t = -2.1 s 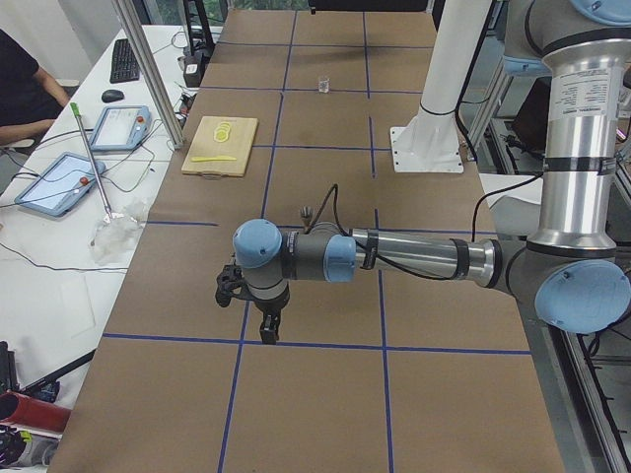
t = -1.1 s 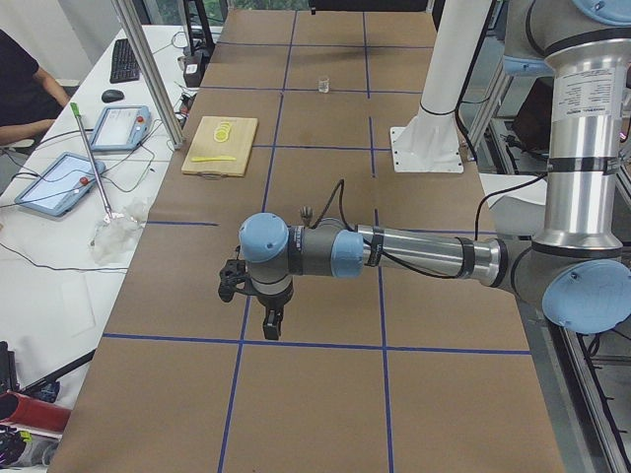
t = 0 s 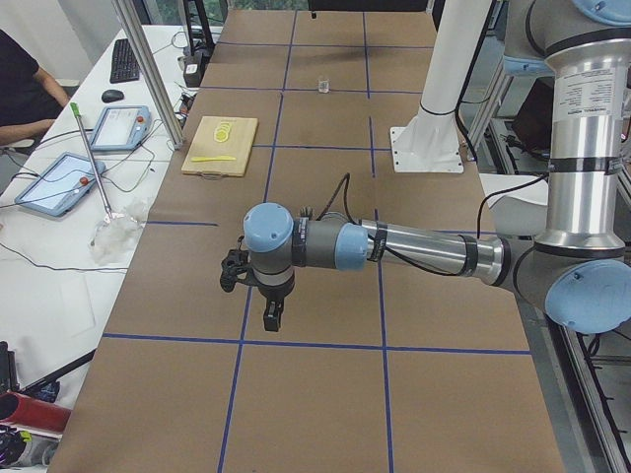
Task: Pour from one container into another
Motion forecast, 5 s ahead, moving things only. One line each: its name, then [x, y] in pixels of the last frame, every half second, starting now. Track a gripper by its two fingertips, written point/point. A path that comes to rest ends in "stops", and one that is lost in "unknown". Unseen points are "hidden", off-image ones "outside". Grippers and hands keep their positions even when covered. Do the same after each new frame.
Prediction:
robot's left gripper: [276, 326]/[283, 291] [264, 316]/[276, 283] [259, 296]/[272, 266] [279, 286]/[288, 258] [301, 266]/[306, 240] [318, 248]/[321, 224] [318, 239]/[321, 217] [317, 231]/[321, 211] [314, 235]/[317, 215] [312, 233]/[315, 213] [309, 237]/[311, 216]

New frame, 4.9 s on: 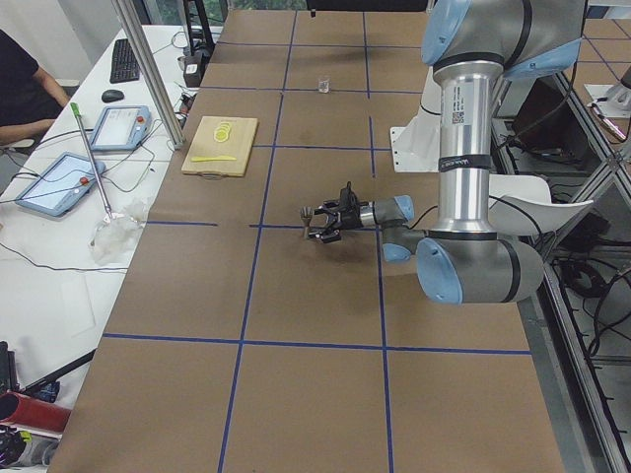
steel jigger: [307, 223] [307, 223] [307, 223] [307, 223] [307, 223] [305, 214] [304, 203] [304, 194] [305, 177] [306, 155] [307, 149]
robot's left gripper: [309, 235]/[312, 214] [308, 242]/[310, 221] [307, 242]/[309, 221] [304, 237]/[307, 217] [301, 234]/[303, 221] [300, 227]/[300, 222] [297, 211]/[298, 206] [298, 196]/[299, 192] [298, 179]/[300, 175] [299, 159]/[301, 155] [300, 153]/[302, 149]
robot's right gripper: [313, 20]/[310, 14] [313, 19]/[308, 13] [312, 20]/[307, 13] [312, 20]/[307, 13] [312, 20]/[307, 13] [312, 20]/[307, 13] [311, 19]/[307, 13] [310, 19]/[306, 13] [308, 20]/[304, 13] [305, 30]/[302, 24] [306, 46]/[306, 41]

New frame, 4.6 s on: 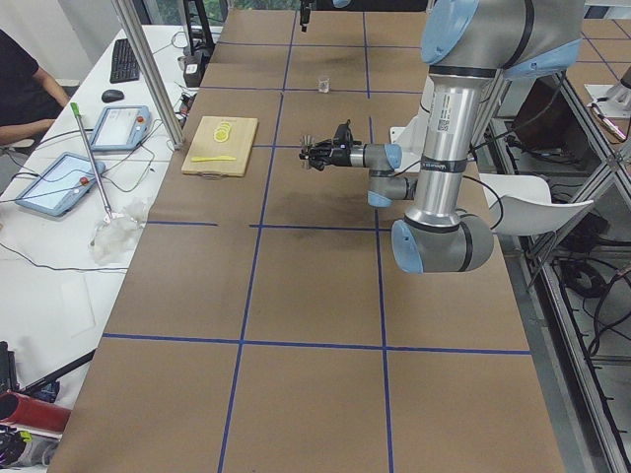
robot's right gripper: [304, 32]/[301, 26] [308, 48]/[308, 43] [319, 63]/[320, 58] [332, 78]/[332, 71] [333, 80]/[332, 70] [332, 83]/[331, 73] [331, 89]/[331, 78] [331, 92]/[330, 80] [329, 90]/[328, 79] [325, 89]/[325, 78] [323, 89]/[323, 78]

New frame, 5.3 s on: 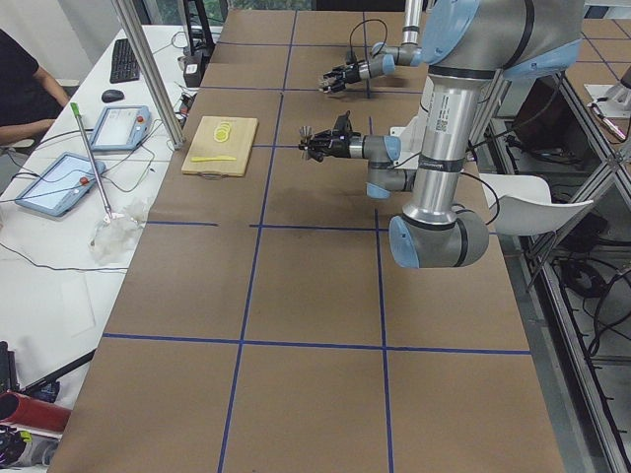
steel jigger: [307, 143] [307, 143] [307, 143] [307, 143] [307, 143] [307, 143] [307, 142] [309, 135] [311, 128] [315, 122] [318, 116]
small clear glass cup: [323, 85] [323, 85] [323, 85] [323, 85] [323, 85] [322, 83] [321, 81] [324, 81] [328, 80] [334, 78] [339, 76]
robot's left gripper: [299, 147]/[301, 144] [299, 147]/[301, 144] [299, 147]/[301, 144] [299, 147]/[301, 144] [299, 147]/[300, 143] [299, 146]/[300, 142] [300, 148]/[302, 145] [302, 145]/[305, 142] [305, 131]/[308, 129] [310, 121]/[314, 119] [314, 120]/[318, 118]
robot's right gripper: [322, 90]/[323, 79] [321, 91]/[322, 79] [321, 92]/[322, 81] [321, 92]/[321, 83] [319, 91]/[319, 85] [317, 91]/[316, 85] [316, 87]/[315, 80] [317, 86]/[316, 79] [325, 89]/[323, 82] [336, 88]/[332, 80] [337, 84]/[333, 75]

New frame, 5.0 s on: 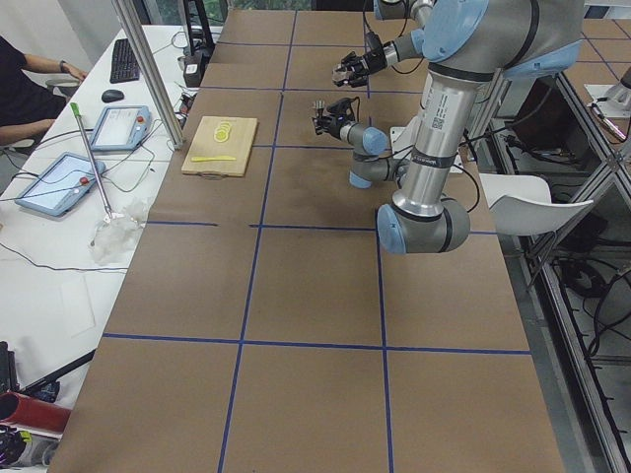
steel jigger: [318, 116] [321, 112] [321, 109] [321, 108] [320, 106] [320, 104] stops
small clear glass cup: [339, 76] [332, 75] [327, 73] [326, 71] [324, 69] stops
robot's left gripper: [314, 120]/[318, 118] [317, 114]/[321, 112] [317, 113]/[321, 111] [317, 111]/[321, 109] [316, 108]/[321, 106] stops
robot's right gripper: [337, 84]/[333, 75] [327, 84]/[323, 73] [322, 83]/[318, 72] [321, 80]/[316, 68] [321, 78]/[317, 66] stops

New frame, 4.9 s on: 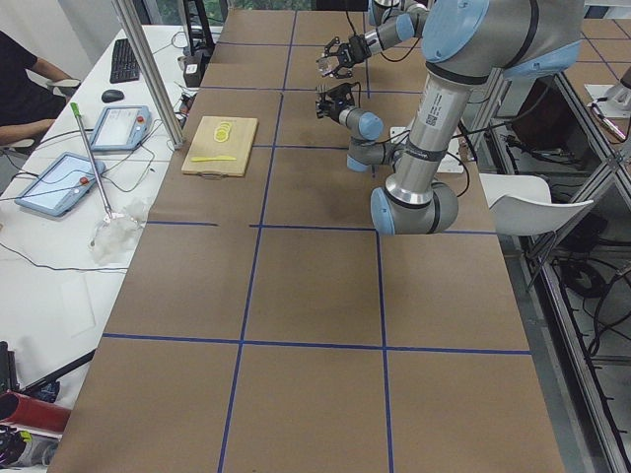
steel jigger: [321, 101] [322, 101] [322, 101] [323, 101] [323, 102] [323, 102] [322, 103] [317, 106] [312, 110] [306, 128] [301, 166]
robot's left gripper: [317, 104]/[321, 102] [317, 104]/[322, 102] [318, 104]/[322, 102] [318, 104]/[322, 102] [319, 105]/[323, 103] [319, 104]/[323, 102] [319, 103]/[323, 101] [317, 104]/[321, 102] [310, 107]/[314, 105] [298, 127]/[302, 124] [293, 166]/[296, 162]

